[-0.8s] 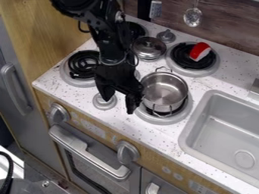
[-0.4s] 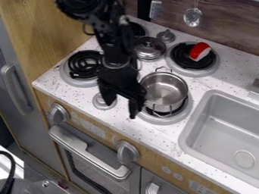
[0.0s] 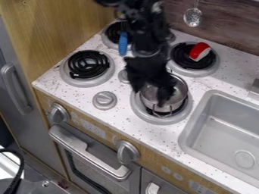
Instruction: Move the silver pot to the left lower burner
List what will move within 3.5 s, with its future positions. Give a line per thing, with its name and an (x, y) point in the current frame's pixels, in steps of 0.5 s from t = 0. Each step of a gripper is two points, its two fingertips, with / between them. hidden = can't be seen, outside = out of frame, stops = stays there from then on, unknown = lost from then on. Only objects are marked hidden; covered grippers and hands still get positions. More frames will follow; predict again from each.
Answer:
silver pot: (163, 92) (163, 92) (164, 92) (164, 91) (148, 75) (122, 59) (96, 55) (84, 55)
black robot gripper: (136, 92)/(160, 106) (172, 87)/(195, 101) (179, 95)/(197, 107) (178, 102)/(188, 109) (160, 88)/(166, 92) (133, 71)/(137, 74) (107, 67)/(111, 70) (95, 67)/(98, 71)

